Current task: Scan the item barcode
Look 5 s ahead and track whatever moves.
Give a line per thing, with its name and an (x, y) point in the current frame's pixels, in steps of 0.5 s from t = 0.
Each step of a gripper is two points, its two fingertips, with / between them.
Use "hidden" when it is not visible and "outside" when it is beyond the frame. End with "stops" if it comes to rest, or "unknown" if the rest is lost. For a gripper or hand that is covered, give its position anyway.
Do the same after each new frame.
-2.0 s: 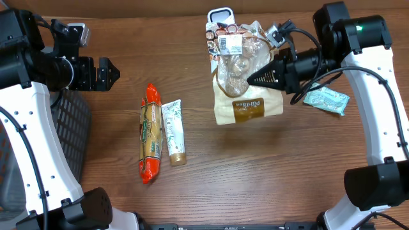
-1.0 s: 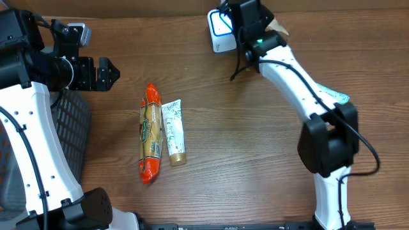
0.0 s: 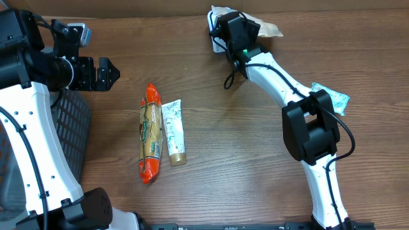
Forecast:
cream and brown snack pouch: (247, 22) (278, 26) (320, 35) (334, 62) (347, 88) (349, 92) stops
white tube with gold cap: (174, 132) (174, 132) (174, 132) (174, 132) (174, 132) (174, 132) (174, 132) (174, 132) (172, 134) (166, 136) (165, 135)
robot's right gripper: (251, 27)/(251, 27) (250, 30)/(250, 30) (329, 37)/(329, 37) (355, 90)/(356, 91) (354, 90)/(363, 108) (326, 66)/(343, 78) (207, 106)/(226, 99) (172, 132)/(191, 125) (166, 142)/(182, 136) (174, 144)/(176, 143) (182, 109)/(195, 108)

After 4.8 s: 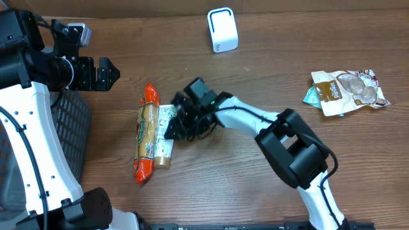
white tube with gold cap: (165, 135) (165, 135) (182, 133) (199, 130) (245, 133) (243, 137) (243, 146) (249, 140) (251, 139) (250, 136) (248, 134)
robot's right gripper: (168, 137)/(180, 133) (177, 106)/(189, 104) (168, 115)/(171, 114) (184, 114)/(184, 114) (245, 107)/(246, 107) (225, 118)/(235, 113) (207, 151)/(225, 142) (221, 162)/(241, 152) (231, 157)/(251, 147) (233, 162)/(252, 153) (257, 153)/(262, 152)

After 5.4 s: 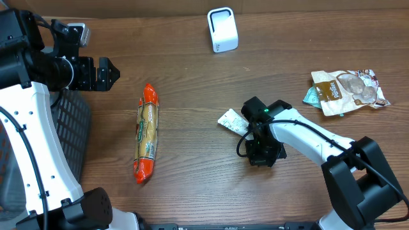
white tube with gold cap: (247, 132) (254, 121) (252, 118) (252, 117) (251, 117) (242, 126) (225, 137) (225, 132) (227, 128) (225, 129) (223, 128)
robot's right gripper: (261, 165)/(261, 165) (278, 127)/(278, 127) (283, 103)/(284, 103) (248, 115)/(262, 121) (247, 121)/(253, 124) (241, 129)/(242, 129) (222, 146)/(222, 146) (216, 136)/(224, 131) (222, 124)/(236, 122) (218, 133)/(225, 134) (220, 132)/(222, 132)

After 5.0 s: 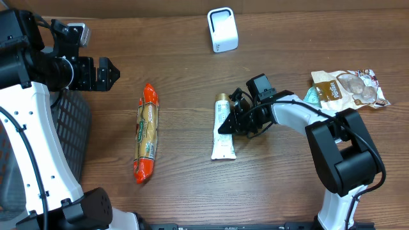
white tube with gold cap: (223, 128) (215, 104) (209, 87) (217, 41) (227, 16) (235, 16) (241, 26) (243, 23) (241, 21) (271, 28) (317, 51)
robot's right gripper: (220, 132)/(222, 132) (208, 102)/(209, 101) (208, 95)/(209, 94) (214, 54)/(216, 53) (232, 15)/(233, 14) (242, 24)/(243, 23) (250, 29)/(251, 28) (249, 24)/(250, 23) (243, 29)/(244, 28) (255, 36)/(257, 35) (331, 68)/(332, 68)

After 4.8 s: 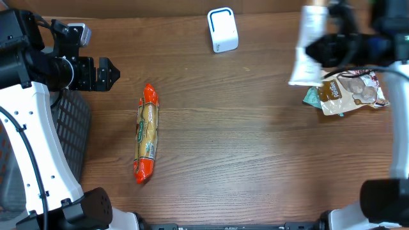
cream and brown snack pouch: (349, 92) (350, 88) (351, 84) stops
white tube with gold cap: (311, 40) (325, 67) (340, 95) (343, 100) stops
spaghetti packet with orange ends: (146, 133) (146, 133) (146, 133) (146, 133) (146, 133) (146, 133) (147, 133) (163, 127) (199, 115) (223, 111) (219, 121)
robot's right gripper: (310, 52)/(312, 52) (340, 94)/(343, 98) (328, 97)/(341, 117) (285, 72)/(309, 80) (175, 104)/(200, 94) (139, 126)/(163, 113) (139, 138)/(158, 127) (159, 133)/(164, 130) (209, 106)/(213, 104) (218, 122)/(226, 116) (189, 144)/(205, 131)

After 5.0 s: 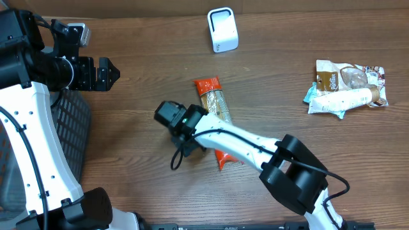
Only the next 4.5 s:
spaghetti packet with orange ends: (219, 121) (219, 121) (218, 122) (215, 123) (212, 128) (221, 127) (230, 125) (234, 125) (231, 125) (223, 125)
robot's right gripper: (189, 144)/(205, 131) (222, 98)/(242, 92) (222, 119)/(236, 115) (217, 128)/(223, 127) (218, 132)/(220, 132) (242, 125)/(245, 123) (222, 141)/(241, 125) (234, 127)/(253, 118) (233, 139)/(240, 135) (227, 139)/(229, 138)

